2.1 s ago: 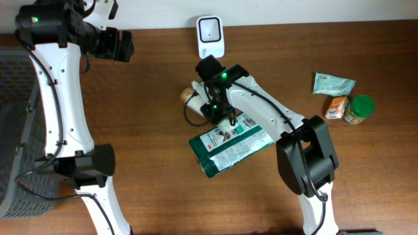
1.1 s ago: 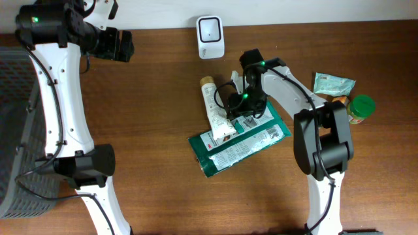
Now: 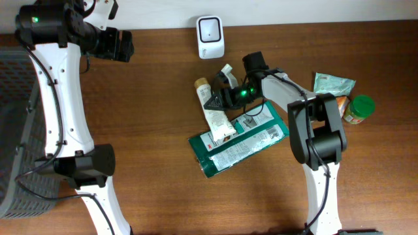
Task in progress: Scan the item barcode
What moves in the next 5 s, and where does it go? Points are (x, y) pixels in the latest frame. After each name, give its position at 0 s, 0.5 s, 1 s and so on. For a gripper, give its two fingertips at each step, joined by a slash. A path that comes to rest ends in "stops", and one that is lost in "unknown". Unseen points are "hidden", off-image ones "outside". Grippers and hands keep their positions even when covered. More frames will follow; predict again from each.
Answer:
white tube with gold cap: (214, 111) (207, 114) (217, 102) (229, 88) (241, 74) (232, 50) (222, 28) (224, 31) hidden (313, 107) (330, 110)
robot's right gripper: (205, 108)/(214, 107) (203, 110)/(205, 110) (212, 93)/(212, 93) (237, 64)/(238, 64) (238, 69)/(238, 69) (230, 25)/(230, 25) (216, 23)/(216, 23) (223, 29)/(224, 29) (256, 29)/(257, 29) (313, 97)/(313, 97) (320, 101)/(344, 100)

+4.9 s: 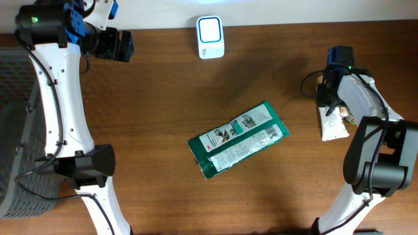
green and white 3M packet: (239, 139) (239, 139) (239, 139) (235, 138) (233, 137) (231, 137) (229, 137) stops
robot's left gripper: (99, 46)/(134, 50) (99, 46)/(134, 50) (99, 46)/(134, 50) (99, 46)/(134, 50) (99, 46)/(134, 50) (99, 46)/(134, 50) (99, 46)/(134, 50) (99, 46)/(134, 50) (95, 42)/(131, 47) (150, 52)/(153, 52) (179, 84)/(179, 84)
robot's right gripper: (327, 101)/(343, 101) (288, 92)/(310, 93) (291, 140)/(292, 140) (277, 122)/(277, 122) (251, 115)/(251, 115) (270, 119)/(271, 119) (251, 116)/(251, 116) (259, 95)/(265, 94) (308, 102)/(341, 107) (284, 106)/(313, 112) (263, 108)/(290, 112)

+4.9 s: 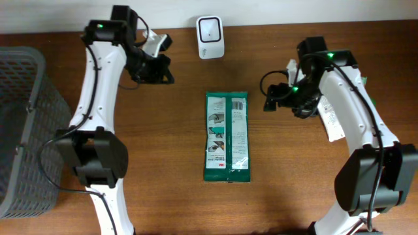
green and white 3M packet: (227, 137) (227, 137) (227, 137) (227, 137) (228, 137) (228, 137) (227, 137) (228, 136) (229, 135) (232, 126) (224, 101)
robot's left gripper: (175, 80)/(175, 80) (188, 97)/(188, 97) (211, 131)/(211, 131) (212, 132)/(212, 132) (212, 134)/(212, 134) (212, 134)/(212, 134) (212, 134)/(212, 134) (212, 134)/(212, 134) (213, 136)/(213, 136) (207, 138)/(207, 138) (166, 100)/(167, 99)
robot's right gripper: (265, 109)/(292, 113) (263, 111)/(287, 116) (259, 115)/(271, 118) (257, 114)/(270, 117) (246, 133)/(258, 137) (242, 145)/(255, 149) (232, 145)/(242, 150) (222, 143)/(230, 147) (228, 128)/(234, 132) (231, 129)/(231, 129) (225, 99)/(225, 99)

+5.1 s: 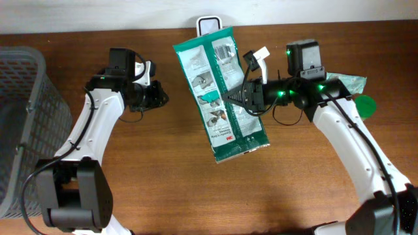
green and white 3M packet: (221, 95) (230, 60) (238, 26) (251, 29) (240, 34) (245, 35) (254, 31) (319, 73) (345, 108) (327, 115) (312, 119)
robot's left gripper: (161, 101)/(168, 99) (149, 103)/(175, 96) (149, 103)/(175, 96) (149, 103)/(175, 96) (147, 106)/(174, 98) (146, 106)/(173, 98) (146, 106)/(173, 99) (146, 106)/(173, 99) (146, 106)/(173, 98) (146, 107)/(173, 100) (145, 103)/(172, 99)
robot's right gripper: (224, 97)/(224, 97) (228, 96)/(228, 96) (249, 49)/(249, 48) (249, 20)/(249, 20) (240, 33)/(240, 33) (245, 28)/(245, 28) (271, 3)/(271, 3) (319, 76)/(319, 76) (344, 106)/(344, 106) (351, 103)/(384, 109) (354, 84)/(389, 93)

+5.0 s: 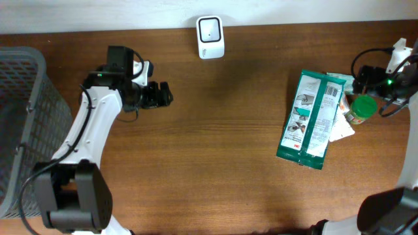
robot's left gripper: (145, 103)/(172, 99) (102, 74)/(142, 73) (101, 74)/(141, 73) (101, 74)/(141, 73) (101, 74)/(141, 73) (101, 75)/(141, 73) (101, 75)/(141, 73) (101, 75)/(141, 73) (90, 104)/(132, 104) (104, 144)/(141, 144) (105, 148)/(142, 150)
robot's right gripper: (354, 84)/(389, 93) (355, 98)/(394, 106) (354, 118)/(399, 126) (344, 108)/(389, 109) (299, 126)/(339, 115) (281, 146)/(315, 136) stops

